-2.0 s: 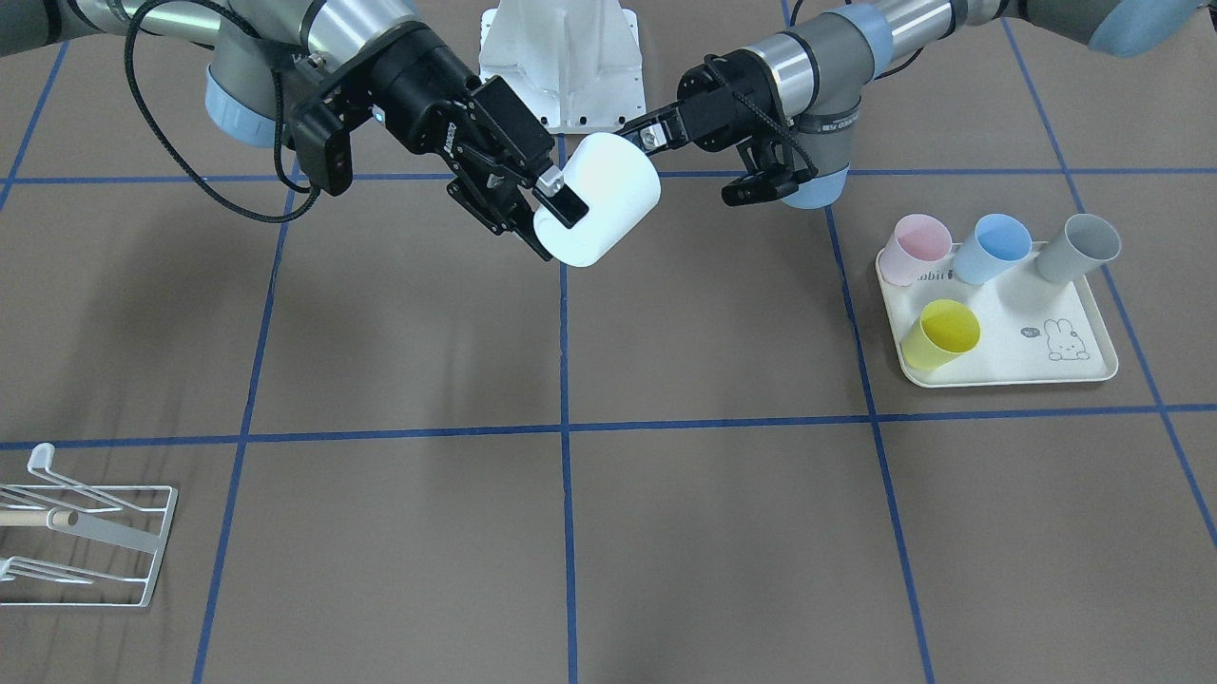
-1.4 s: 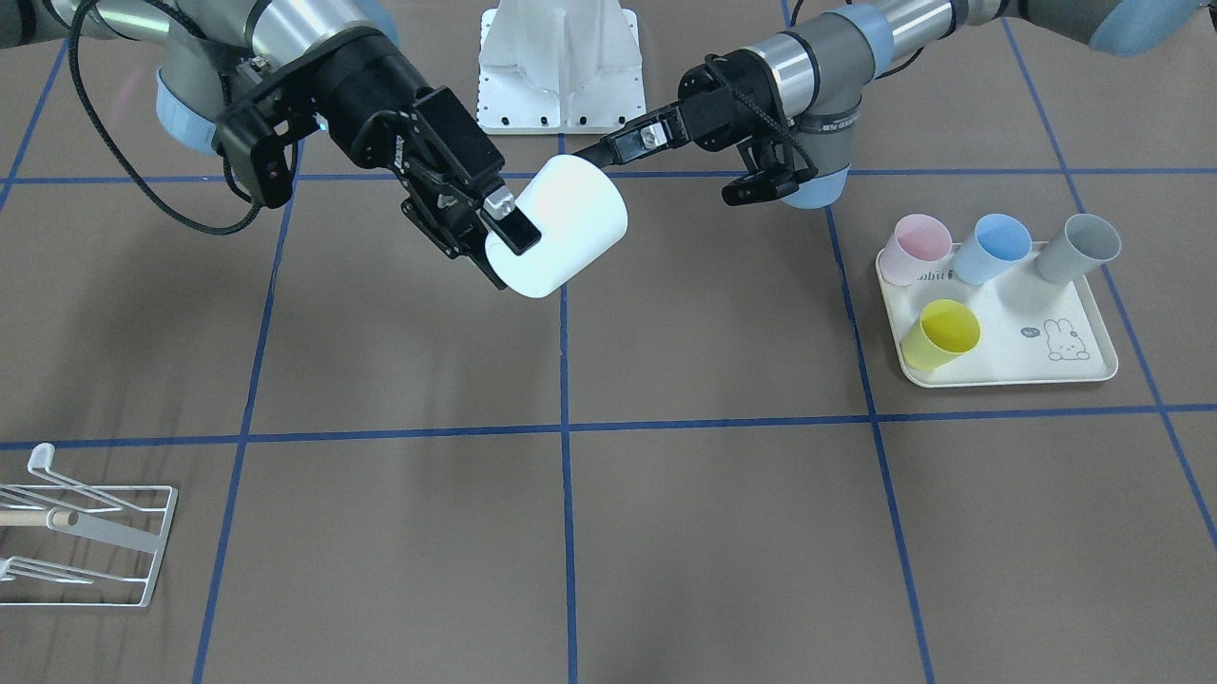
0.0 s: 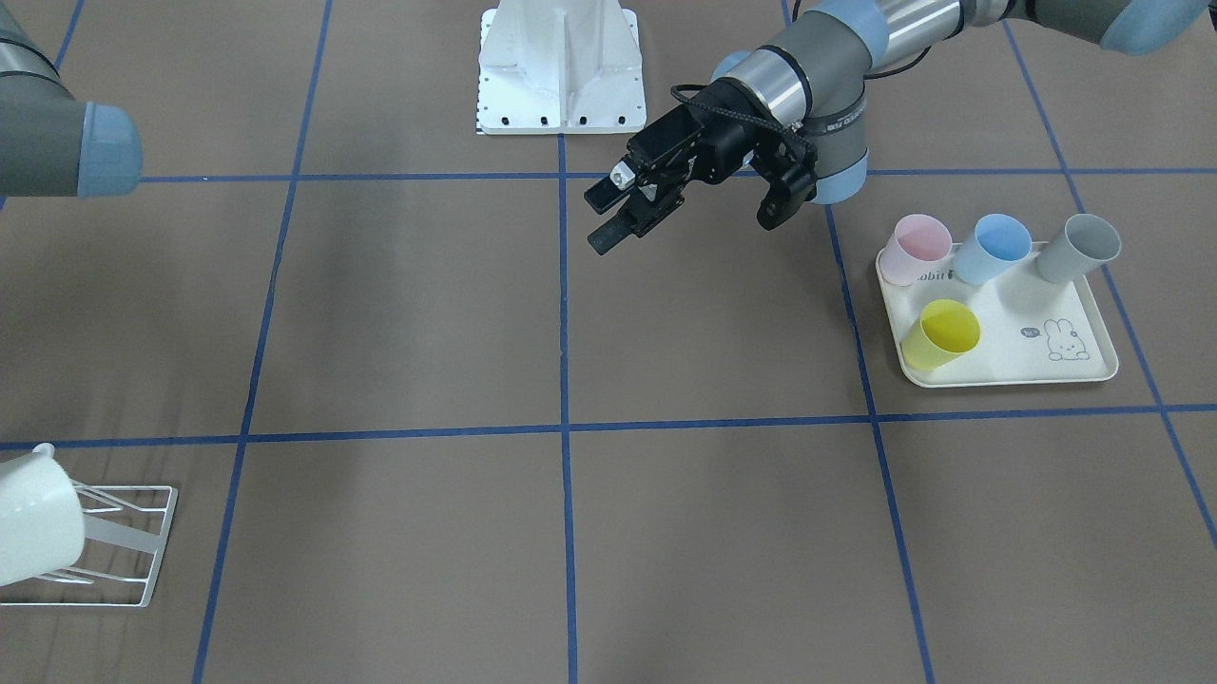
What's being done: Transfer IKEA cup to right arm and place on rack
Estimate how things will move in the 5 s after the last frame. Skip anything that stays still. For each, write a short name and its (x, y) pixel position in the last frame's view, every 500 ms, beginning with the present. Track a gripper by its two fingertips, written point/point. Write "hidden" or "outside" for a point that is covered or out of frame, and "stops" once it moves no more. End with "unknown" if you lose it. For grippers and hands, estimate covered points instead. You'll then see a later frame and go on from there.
robot's left gripper: (589, 238)/(587, 195) (592, 251)/(585, 211) (591, 254)/(582, 216) (592, 260)/(583, 224) (596, 267)/(587, 235) (599, 271)/(589, 240) stops

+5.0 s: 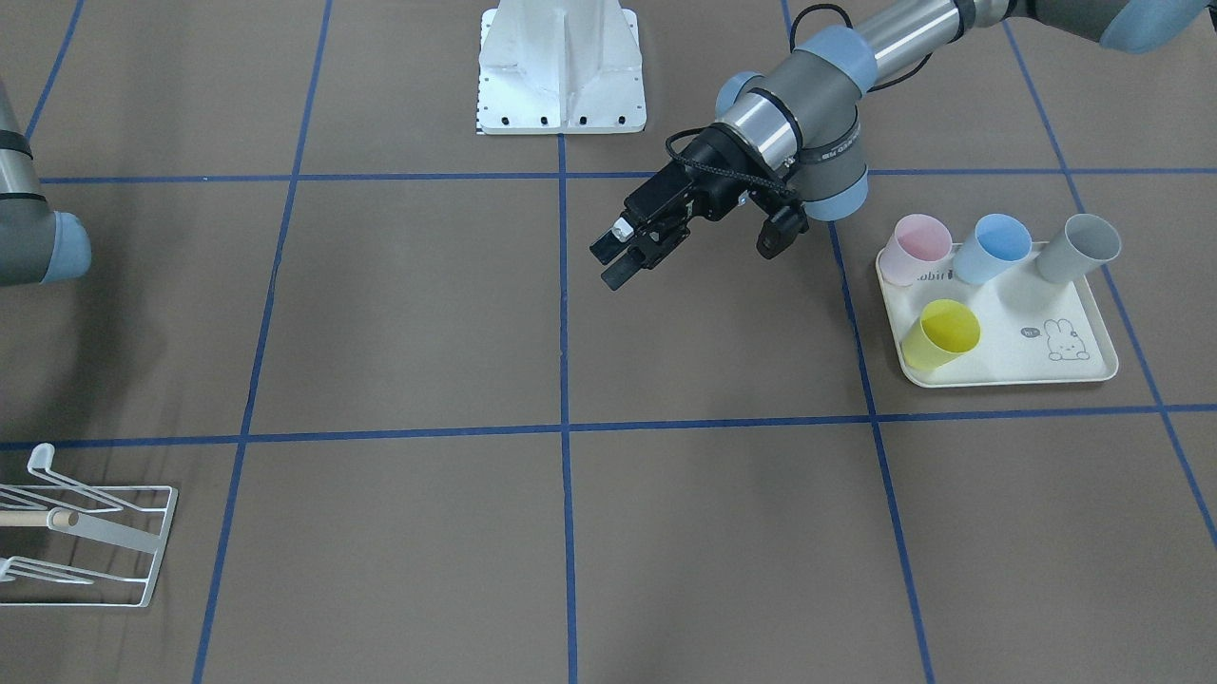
robot's left gripper: (601, 278)/(591, 249) (600, 277)/(589, 248) (622, 259)/(592, 224) (741, 231)/(692, 194) (923, 270)/(854, 244) (1039, 311)/(957, 290) (1053, 350)/(977, 326) (1051, 364)/(977, 343) (1014, 360)/(945, 338) (1014, 356)/(946, 334) (1014, 351)/(951, 331)
robot's right gripper: outside outside outside outside (38, 246)/outside (211, 201)/(180, 241) (291, 177)/(259, 220) (336, 181)/(302, 223) stops

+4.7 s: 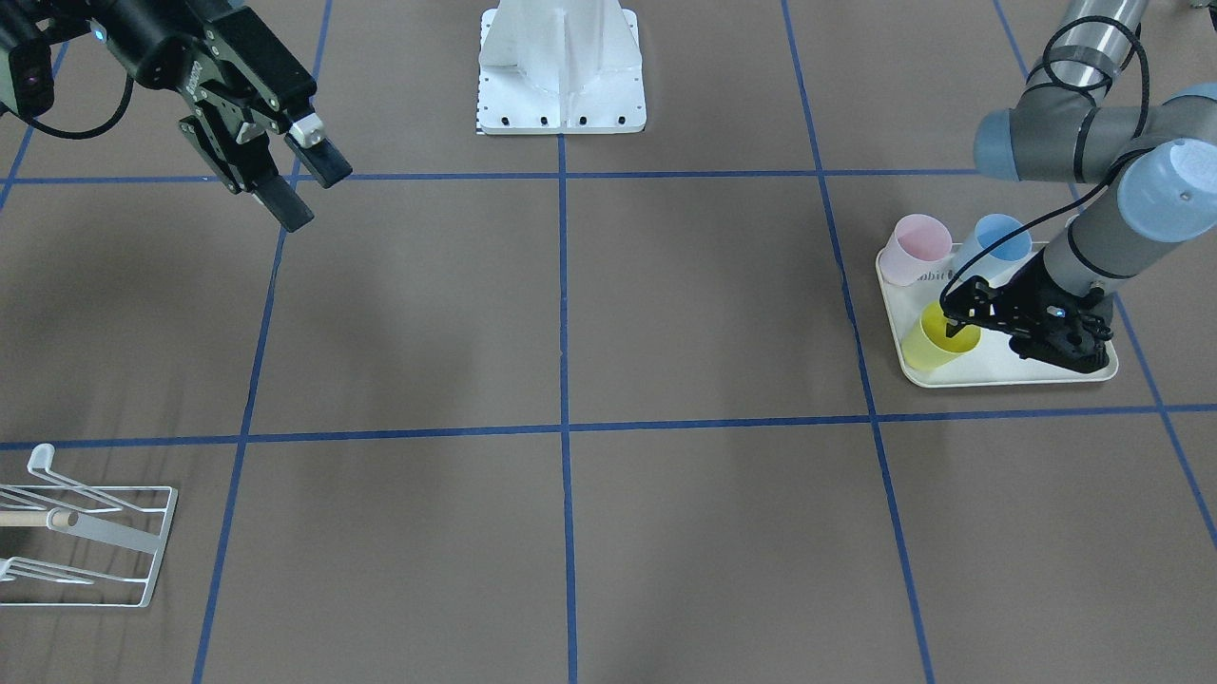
yellow cup: (941, 334) (941, 334) (941, 334) (941, 334) (974, 344) (1029, 360) (1035, 363) (946, 340) (857, 317) (778, 286) (710, 246)
robot's left gripper: (1016, 354)/(948, 333) (1010, 350)/(950, 330) (984, 346)/(961, 339) (972, 343)/(957, 338) (980, 333)/(977, 332) (1089, 334)/(1086, 334) (1077, 369)/(1075, 370) (961, 351)/(959, 351) (856, 313)/(856, 313) (780, 261)/(782, 261) (700, 227)/(702, 226)
robot's right gripper: (344, 182)/(308, 224) (344, 183)/(308, 225) (343, 182)/(308, 224) (341, 187)/(305, 227) (342, 186)/(306, 227) (343, 178)/(308, 221) (343, 171)/(308, 216) (346, 171)/(310, 216) (349, 167)/(316, 211) (393, 140)/(367, 193) (483, 106)/(463, 172)

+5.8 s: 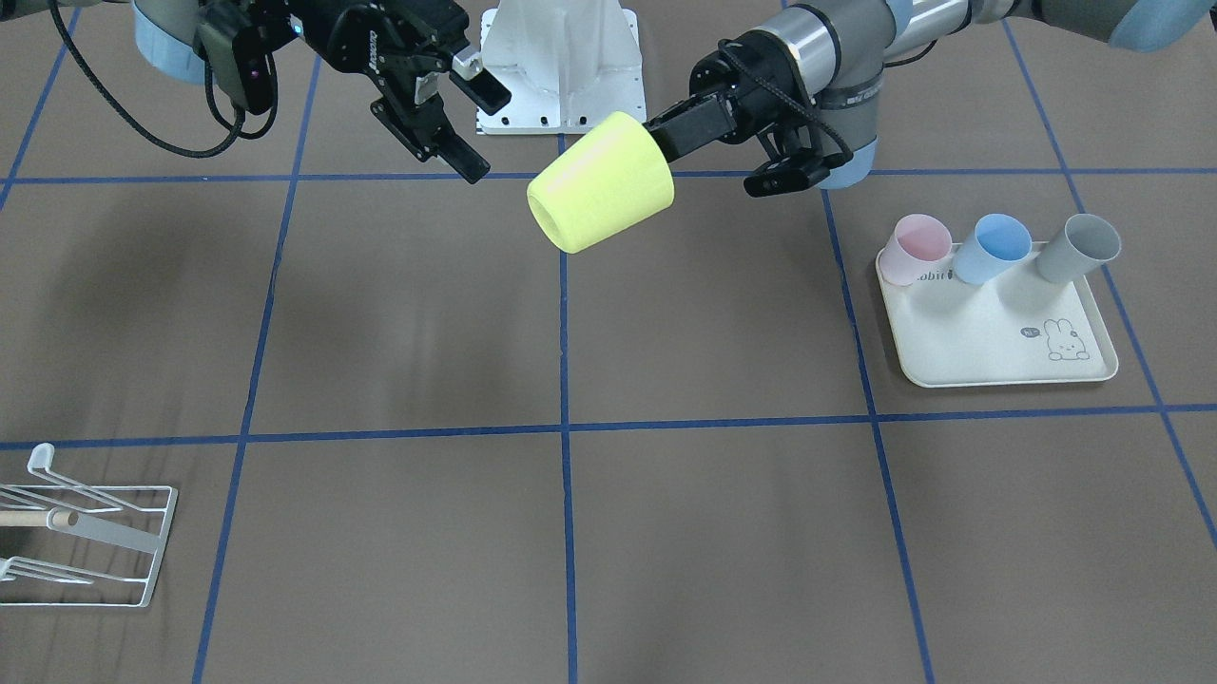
yellow cup: (601, 182) (570, 162) (539, 142) (519, 129) (504, 119) (500, 115) (486, 122) (445, 146) (397, 175) (251, 267) (105, 359)
robot's left gripper: (593, 170)/(595, 170) (547, 142)/(548, 142) (528, 127)/(529, 127) (511, 116)/(513, 116) (498, 106)/(499, 105) (492, 102)/(493, 102) (490, 98)/(492, 97) (485, 96)/(517, 84) (496, 104)/(535, 75) (514, 129)/(535, 80) (513, 152)/(519, 102)
robot's right gripper: (504, 111)/(484, 176) (507, 113)/(488, 175) (509, 114)/(490, 175) (510, 114)/(490, 175) (510, 115)/(490, 175) (509, 115)/(490, 175) (511, 133)/(497, 176) (497, 140)/(483, 184) (401, 197)/(392, 242) (248, 320)/(217, 347) (79, 417)/(20, 415)

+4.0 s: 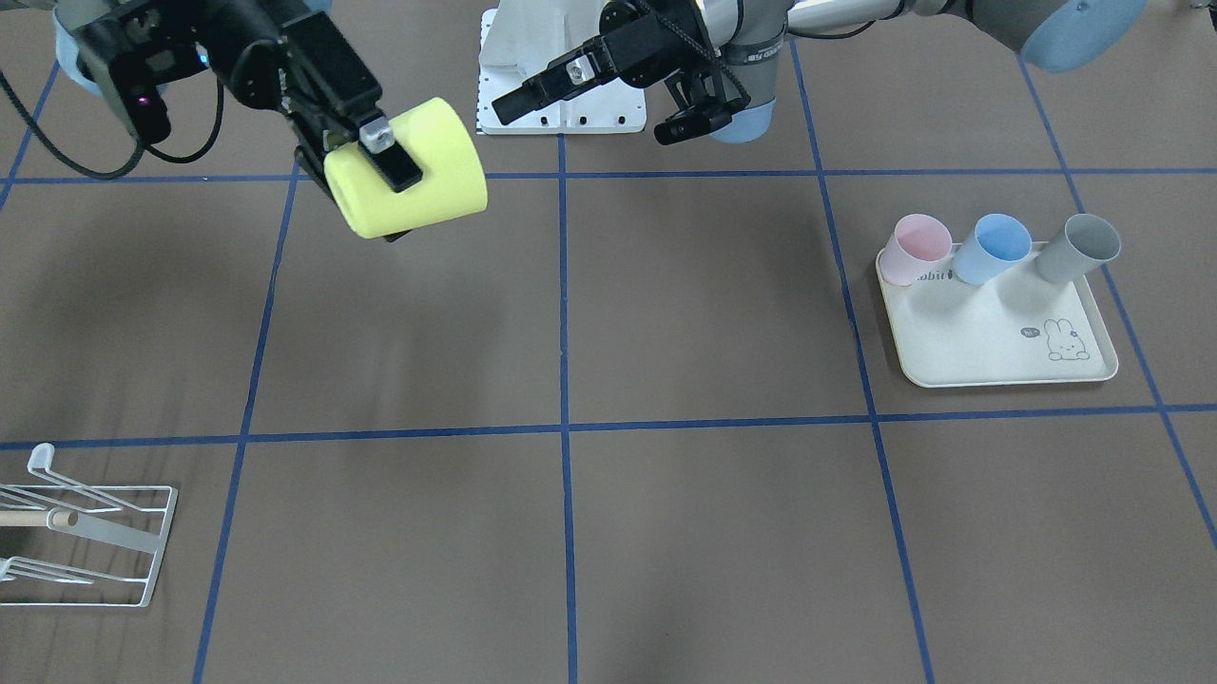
yellow cup: (407, 169) (261, 261) (115, 352) (28, 410) (15, 427) (1, 443) hidden hidden (0, 452) (0, 448) (0, 442)
robot's left gripper: (496, 103)/(535, 76) (513, 127)/(536, 79) (513, 151)/(520, 100) (514, 165)/(512, 112) stops
robot's right gripper: (412, 189)/(403, 234) (258, 312)/(229, 341) (91, 413)/(34, 413) outside outside outside outside outside outside stops

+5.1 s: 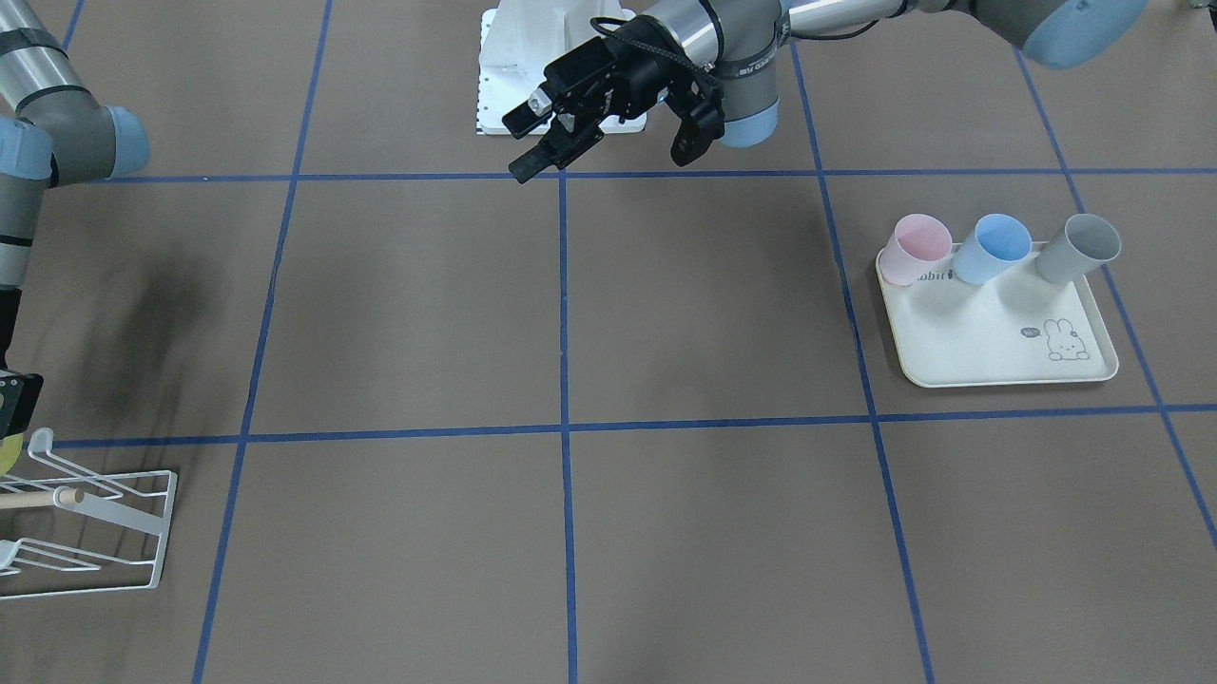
yellow cup: (0, 441) (7, 449) (13, 457) (20, 465) stops
robot's left gripper: (509, 166)/(505, 119) (507, 163)/(503, 117) (507, 163)/(502, 117) (507, 161)/(502, 115) (514, 141)/(510, 89) (596, 153)/(581, 101) (778, 181)/(742, 139) (962, 207)/(913, 174) (1101, 206)/(1041, 180) (1161, 232)/(1096, 210) (1175, 251)/(1110, 231)
robot's right gripper: outside outside outside outside outside outside (115, 269)/(28, 293) (221, 228)/(162, 259) (283, 212)/(232, 242) (297, 211)/(247, 242) (299, 213)/(249, 244)

